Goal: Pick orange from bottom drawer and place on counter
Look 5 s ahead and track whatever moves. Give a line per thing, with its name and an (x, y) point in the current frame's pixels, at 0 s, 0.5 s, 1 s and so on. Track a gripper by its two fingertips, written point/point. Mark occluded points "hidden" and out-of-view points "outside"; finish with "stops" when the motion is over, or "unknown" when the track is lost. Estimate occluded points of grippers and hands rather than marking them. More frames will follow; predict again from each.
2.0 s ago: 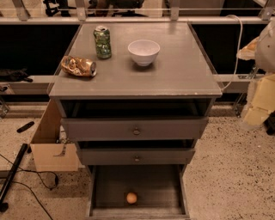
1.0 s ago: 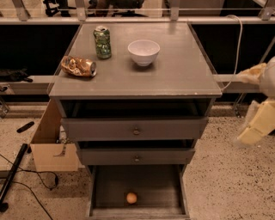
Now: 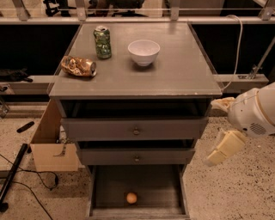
robot gripper: (211, 103)/(206, 163) (198, 122)/(189, 176) (185, 141)/(172, 189) (180, 147)/(169, 195) (171, 162)/(163, 207) (170, 168)/(162, 210) (168, 173)/(162, 213) (162, 173)/(154, 212) (155, 173)/(147, 211) (148, 176)/(140, 211) (141, 179)/(134, 211)

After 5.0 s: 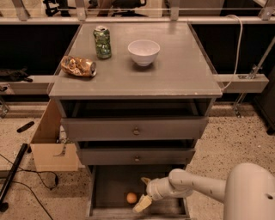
orange: (132, 198) (132, 198) (132, 198) (132, 198) (132, 198) (132, 198) (132, 198) (132, 198) (132, 198) (134, 197) (140, 196)
robot gripper: (141, 179)/(134, 211) (138, 178)/(130, 209) (137, 177)/(128, 207) (136, 179)/(128, 209) (135, 180)/(128, 210) (134, 184)/(128, 209) (130, 191)/(128, 202) (130, 191)/(128, 202) (130, 191)/(128, 202) (132, 190)/(129, 202) (138, 188)/(135, 201)

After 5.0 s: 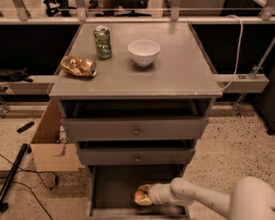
orange: (140, 196) (151, 201) (163, 212) (173, 215) (177, 202) (187, 179) (204, 149) (211, 143) (233, 125) (251, 89) (244, 70)
robot gripper: (138, 188)/(135, 201) (149, 192)/(146, 207) (161, 202)/(157, 218) (171, 206)/(166, 218) (175, 192)/(170, 208) (185, 169)/(180, 186) (202, 138)/(196, 156) (209, 132)/(203, 151) (230, 113)/(223, 134) (248, 74)/(240, 100) (240, 55)/(232, 81)

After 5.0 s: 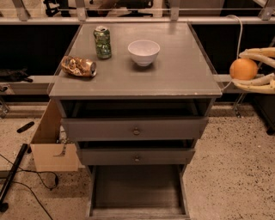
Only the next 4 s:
orange: (244, 70) (225, 72) (201, 78) (191, 72) (185, 63) (181, 62) (180, 74) (178, 77) (178, 77)
robot gripper: (240, 55)/(232, 81) (221, 58)/(215, 83) (196, 67)/(193, 88) (188, 62)/(184, 80) (182, 52)/(178, 69) (179, 52)/(174, 68) (177, 65)/(173, 80) (174, 67)/(172, 84) (174, 67)/(172, 84)

